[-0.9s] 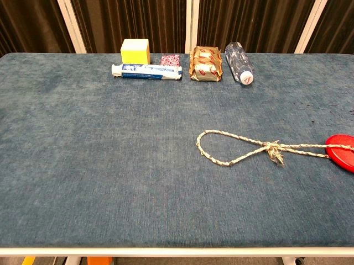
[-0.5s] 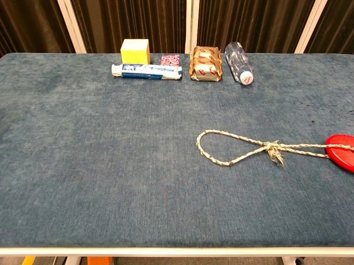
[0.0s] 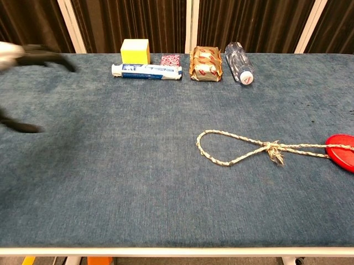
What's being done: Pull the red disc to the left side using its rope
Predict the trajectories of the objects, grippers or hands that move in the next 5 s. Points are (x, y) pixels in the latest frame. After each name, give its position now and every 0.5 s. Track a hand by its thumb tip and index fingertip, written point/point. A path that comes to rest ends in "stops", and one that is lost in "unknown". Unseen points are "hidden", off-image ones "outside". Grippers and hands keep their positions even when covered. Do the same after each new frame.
red disc: (350, 153) (350, 153) (350, 153) (350, 153) (314, 154) (277, 153) (185, 148) (111, 140) (58, 128) (39, 122) (38, 121)
knotted beige rope: (265, 147) (265, 147) (265, 147) (265, 147) (230, 154) (191, 139) (100, 111) (32, 93) (12, 97) (12, 101) (18, 103)
robot hand: (41, 130)/(75, 70) (152, 163)/(194, 120) (172, 169)/(210, 137) (172, 171)/(210, 143) (162, 164)/(191, 141) (154, 140)/(154, 130) outside outside outside outside outside

